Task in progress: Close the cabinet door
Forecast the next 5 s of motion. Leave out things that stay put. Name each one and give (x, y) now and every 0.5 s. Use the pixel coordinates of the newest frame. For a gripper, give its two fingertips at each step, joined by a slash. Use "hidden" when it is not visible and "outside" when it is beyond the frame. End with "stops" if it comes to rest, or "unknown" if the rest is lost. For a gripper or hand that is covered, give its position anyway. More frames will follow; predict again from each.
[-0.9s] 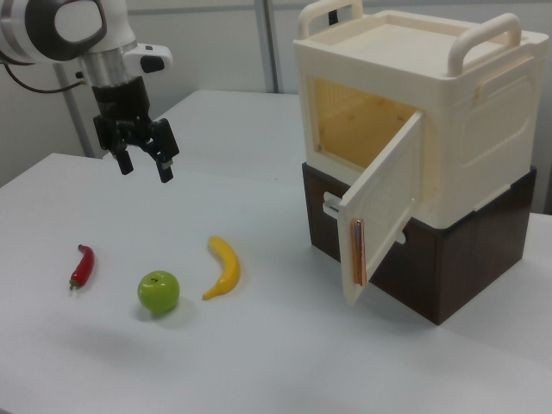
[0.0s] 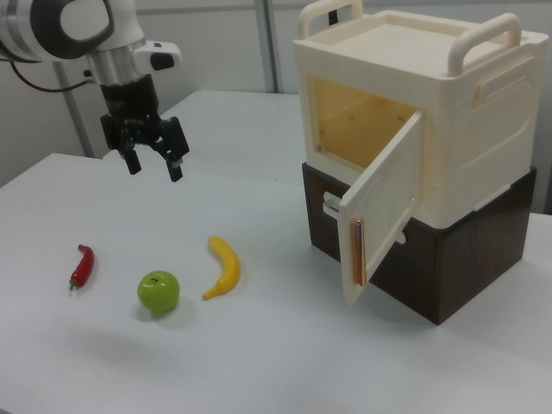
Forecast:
cream cabinet door: (382, 205) (382, 205) (382, 205) (382, 205) (382, 205) (381, 205) (379, 205) (373, 196) (361, 171) (348, 147) (354, 142)
gripper: (177, 179)/(139, 173) (178, 186)/(167, 184) (190, 160)/(189, 160) (255, 128)/(255, 128) (339, 112)/(338, 112) (389, 156)/(389, 156) (397, 187)/(397, 186) (370, 179)/(369, 179) (331, 157)/(330, 157) (344, 125)/(344, 125) (359, 114)/(358, 113)

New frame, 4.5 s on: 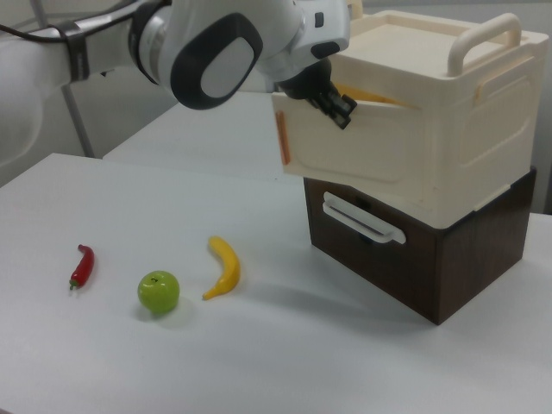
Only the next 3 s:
cream cabinet door: (347, 145) (354, 141) (361, 138) stops
gripper: (345, 123)/(345, 123) (360, 113)/(359, 112) (347, 118)/(346, 118) (266, 149)/(265, 149) (188, 162)/(187, 162) (160, 167)/(158, 167) (176, 166)/(145, 163)

